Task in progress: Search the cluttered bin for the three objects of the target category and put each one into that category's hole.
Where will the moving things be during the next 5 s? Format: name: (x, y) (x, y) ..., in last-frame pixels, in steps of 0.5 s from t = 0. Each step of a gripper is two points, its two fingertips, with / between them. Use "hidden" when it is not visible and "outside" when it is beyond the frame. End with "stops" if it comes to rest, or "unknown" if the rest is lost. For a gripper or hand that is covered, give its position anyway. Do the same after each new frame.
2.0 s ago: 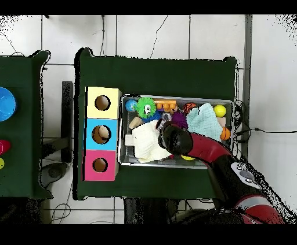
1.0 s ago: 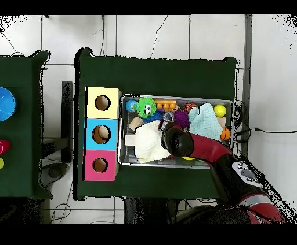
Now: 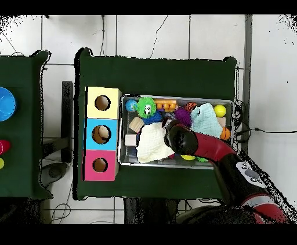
gripper: (167, 119)/(174, 122) (166, 119)/(174, 122) (167, 119)/(174, 122) (171, 120)/(179, 124) (176, 115)/(184, 119) (172, 109)/(180, 112) (160, 101)/(168, 104) (162, 107)/(170, 110) (172, 118)/(180, 121) (168, 121)/(176, 123) (157, 118)/(166, 119)

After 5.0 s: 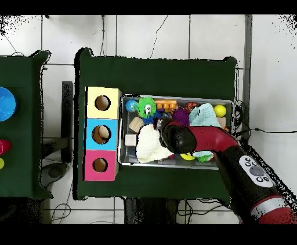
cream cloth: (159, 141) (159, 141) (160, 143) (162, 143) (166, 141) stops
gripper: (158, 118)/(166, 119) (157, 123)/(165, 124) (159, 131)/(167, 134) (174, 127)/(180, 133) (182, 126)/(187, 134) (183, 124)/(188, 131) (187, 122)/(191, 130) (191, 128)/(194, 136) (190, 133)/(194, 143) (193, 132)/(196, 141) (196, 131)/(198, 141)

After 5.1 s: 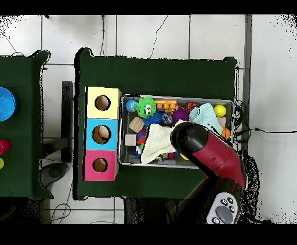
gripper: (197, 131)/(199, 141) (198, 130)/(200, 139) (196, 127)/(198, 137) (192, 125)/(194, 135) (191, 121)/(192, 131) (190, 114)/(191, 124) (185, 110)/(187, 120) (177, 107)/(178, 117) (173, 105)/(175, 115) (172, 102)/(173, 111) (176, 99)/(177, 109)

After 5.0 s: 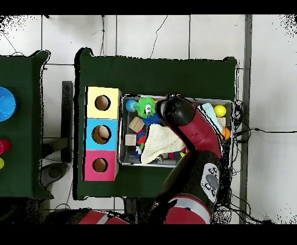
gripper: (176, 100)/(176, 109) (175, 99)/(175, 108) (169, 98)/(170, 107) (167, 98)/(168, 107) (170, 100)/(170, 109) (171, 107)/(171, 116) (168, 109)/(168, 118) (167, 107)/(168, 116) (170, 107)/(169, 116) (169, 107)/(169, 115) (166, 109)/(166, 118)

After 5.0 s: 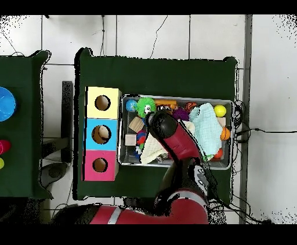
gripper: (165, 110)/(165, 118) (162, 114)/(162, 122) (164, 115)/(165, 124) (170, 118)/(170, 127) (174, 120)/(174, 129) (174, 121)/(175, 130) (174, 121)/(175, 130) (173, 121)/(174, 129) (174, 119)/(175, 127) (173, 118)/(173, 126) (170, 114)/(170, 122)

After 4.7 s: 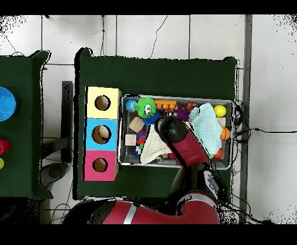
gripper: (172, 115)/(172, 124) (168, 112)/(168, 120) (166, 111)/(166, 120) (166, 114)/(166, 122) (164, 120)/(164, 128) (168, 121)/(169, 129) (174, 123)/(175, 131) (176, 125)/(177, 133) (177, 124)/(178, 132) (178, 126)/(179, 129) (177, 128)/(177, 131)

